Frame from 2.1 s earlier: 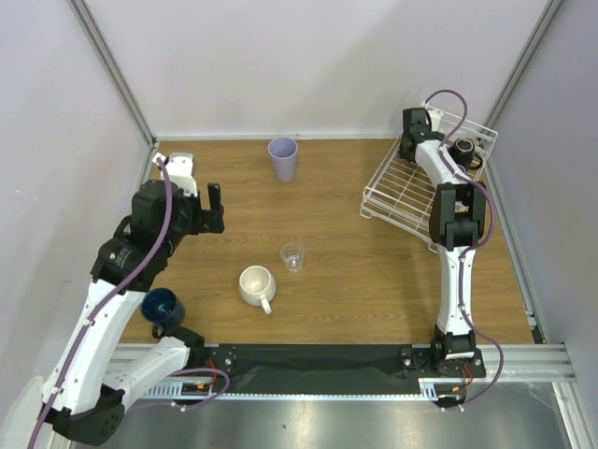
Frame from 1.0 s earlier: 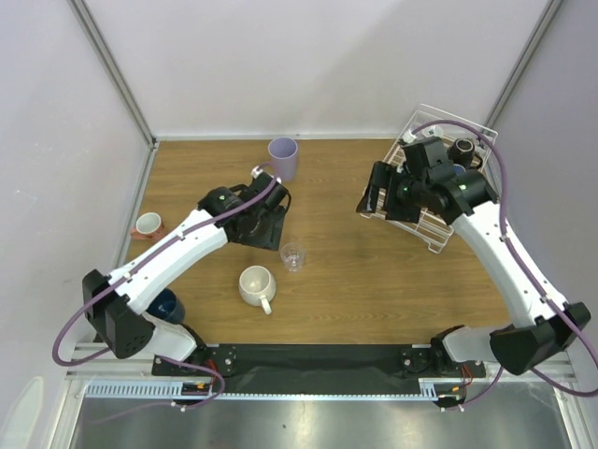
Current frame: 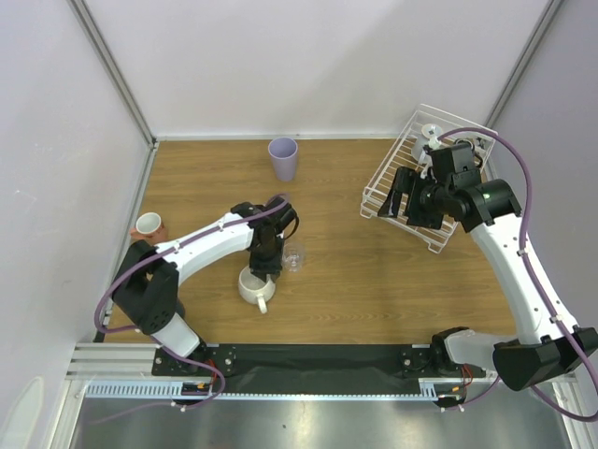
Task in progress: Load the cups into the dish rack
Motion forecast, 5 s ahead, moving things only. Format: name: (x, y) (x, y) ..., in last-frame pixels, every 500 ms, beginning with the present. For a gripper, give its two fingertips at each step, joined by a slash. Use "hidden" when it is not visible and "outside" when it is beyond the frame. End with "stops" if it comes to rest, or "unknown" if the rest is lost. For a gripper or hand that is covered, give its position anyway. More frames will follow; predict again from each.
cream speckled mug: (256, 285) (246, 257) (236, 227) (269, 175) (306, 129) (313, 118) (325, 124) (387, 148) (402, 151) (406, 155) (408, 156)
robot's left gripper: (266, 279)/(274, 280) (271, 277)/(271, 277) (254, 220)/(254, 220) (290, 146)/(290, 146) (312, 116)/(312, 116) (313, 111)/(313, 111) (282, 138)/(292, 128) (215, 170)/(246, 159) (195, 183)/(230, 174) (188, 186)/(224, 177) (185, 193)/(221, 184)
robot's right gripper: (380, 213)/(407, 221) (378, 208)/(404, 216) (364, 199)/(391, 206) (334, 163)/(349, 173) (318, 155)/(323, 164) (315, 143)/(315, 144) (325, 144)/(325, 147) (388, 168)/(393, 170) (406, 181)/(411, 182) (407, 184)/(412, 184) (407, 175)/(411, 176)

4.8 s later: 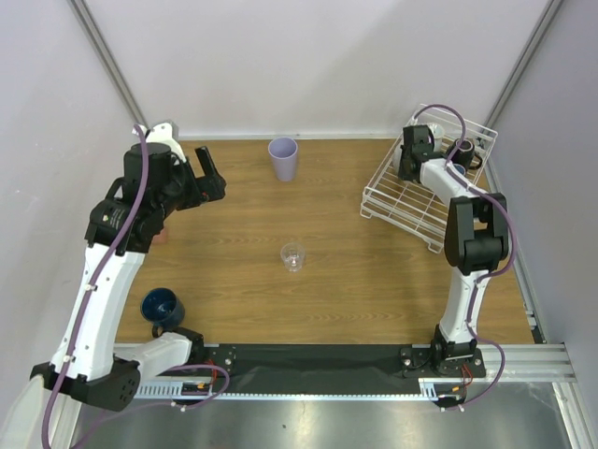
salmon pink mug: (150, 228) (150, 228) (150, 228) (150, 228) (150, 228) (159, 222) (170, 215) (223, 184) (299, 164) (351, 153) (353, 149)
robot's left gripper: (186, 190)/(222, 181) (186, 197)/(222, 187) (190, 204)/(224, 189) (161, 209)/(180, 193) (140, 218)/(151, 205) (145, 218)/(155, 205) (157, 217)/(157, 216) (229, 173)/(229, 173) (314, 152)/(314, 152) (344, 147)/(344, 147) (347, 143)/(347, 143)
robot's right gripper: (408, 176)/(412, 177) (400, 169)/(417, 172) (395, 159)/(420, 167) (358, 183)/(383, 187) (391, 190)/(416, 199) (392, 193)/(417, 203) (392, 193)/(417, 203) (388, 174)/(415, 183) (376, 162)/(399, 178) (374, 146)/(385, 167) (368, 130)/(370, 150)

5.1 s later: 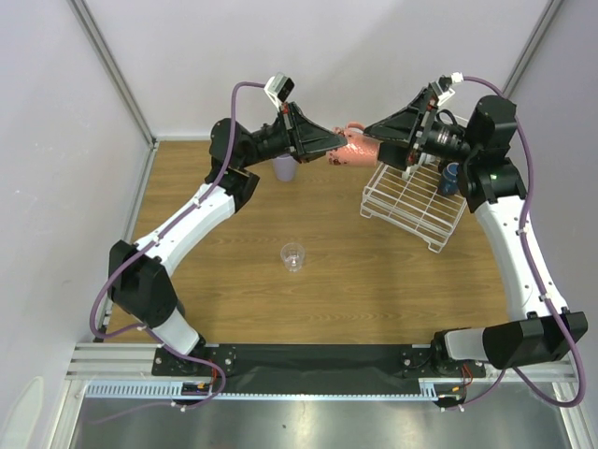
salmon pink mug: (353, 148) (351, 147) (351, 148) (351, 149) (369, 154) (408, 176) (421, 177) (429, 180) stops
robot's left gripper: (347, 140)/(347, 140) (347, 137)/(347, 137) (347, 138)/(347, 138) (347, 142)/(345, 135) (292, 158)/(299, 139) (239, 183)/(261, 173) (210, 194)/(240, 189) (197, 210)/(231, 202) (181, 229)/(217, 218) (169, 243)/(205, 229) (159, 283)/(184, 264)
robot's right gripper: (365, 130)/(366, 150) (357, 132)/(358, 150) (352, 136)/(354, 154) (351, 138)/(352, 154) (363, 142)/(370, 159) (406, 166)/(420, 183) (420, 169)/(437, 180) (426, 173)/(443, 182) (422, 170)/(445, 182) (422, 159)/(451, 171) (376, 165)/(411, 174)

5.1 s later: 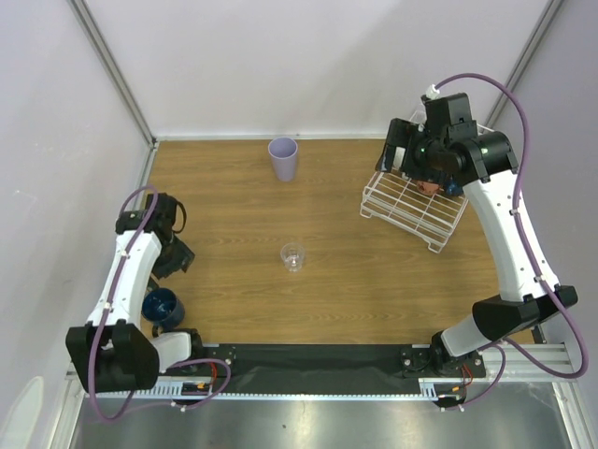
large dark blue mug: (163, 310) (165, 304) (172, 282) (256, 175) (323, 141) (339, 126) (343, 132) (349, 134) (370, 139) (391, 144) (399, 155)
robot's left gripper: (157, 291)/(182, 271) (170, 299)/(180, 288) (184, 268)/(185, 266) (255, 149)/(255, 148) (326, 125)/(326, 123) (334, 111)/(333, 110) (340, 120)/(339, 119) (337, 119)/(336, 117) (338, 157)/(319, 128) (275, 188)/(269, 154) (261, 218)/(266, 186)
robot's right gripper: (379, 167)/(414, 175) (387, 167)/(422, 176) (384, 169)/(418, 177) (351, 171)/(379, 177) (331, 166)/(344, 163) (335, 171)/(347, 166) (335, 173)/(343, 163) (339, 162)/(340, 160) (343, 167)/(344, 165) (387, 158)/(390, 159) (402, 181)/(406, 181)

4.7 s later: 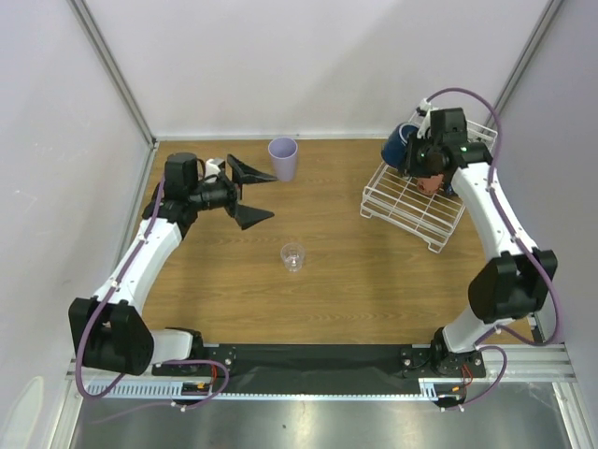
large dark blue mug: (401, 146) (396, 161) (395, 169) (396, 177) stops
small clear glass: (292, 256) (292, 256) (292, 256) (292, 256) (292, 256) (292, 256) (292, 256) (292, 255) (301, 243) (337, 190) (356, 145)
robot's left gripper: (273, 212)/(276, 179) (258, 222)/(263, 190) (256, 223)/(262, 191) (248, 223)/(260, 194) (252, 232)/(273, 208) (266, 230)/(293, 216) (297, 248)/(318, 247) (295, 253)/(309, 253) (300, 255)/(300, 255) (343, 178)/(343, 178) (348, 142)/(348, 142)
robot's right gripper: (401, 171)/(404, 171) (400, 185)/(403, 185) (401, 196)/(404, 196) (400, 199)/(403, 198) (392, 196)/(411, 196) (404, 179)/(434, 182) (419, 192)/(455, 201) (424, 207)/(461, 215) (418, 205)/(454, 213) (382, 173)/(406, 183) (364, 145)/(377, 156)

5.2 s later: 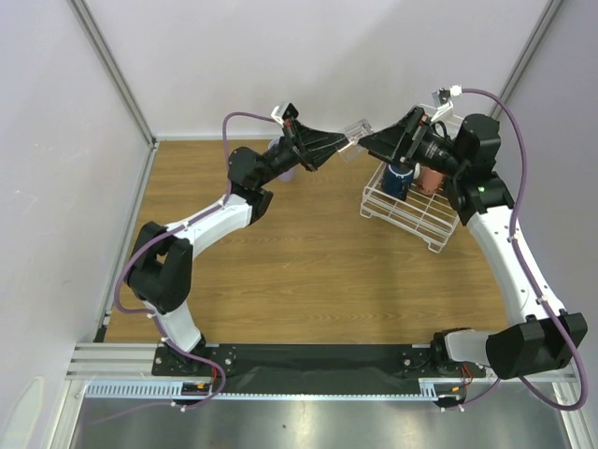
small clear glass: (356, 139) (357, 144) (357, 154) (432, 147) hidden hidden hidden (441, 210) hidden hidden hidden
robot's left gripper: (346, 137)/(346, 137) (348, 141)/(348, 141) (349, 171)/(336, 144) (317, 195)/(318, 163) (289, 198)/(292, 167) (282, 196)/(287, 166) (279, 196)/(288, 167) (285, 203)/(301, 179) (276, 188)/(298, 180) (286, 138)/(308, 142) (281, 144)/(301, 149)
robot's right gripper: (360, 140)/(370, 150) (357, 133)/(362, 139) (359, 144)/(369, 149) (433, 156)/(451, 162) (440, 187)/(457, 192) (438, 197)/(454, 202) (435, 199)/(460, 207) (424, 167)/(455, 178) (395, 214)/(426, 219) (393, 224)/(424, 229) (406, 229)/(437, 237)

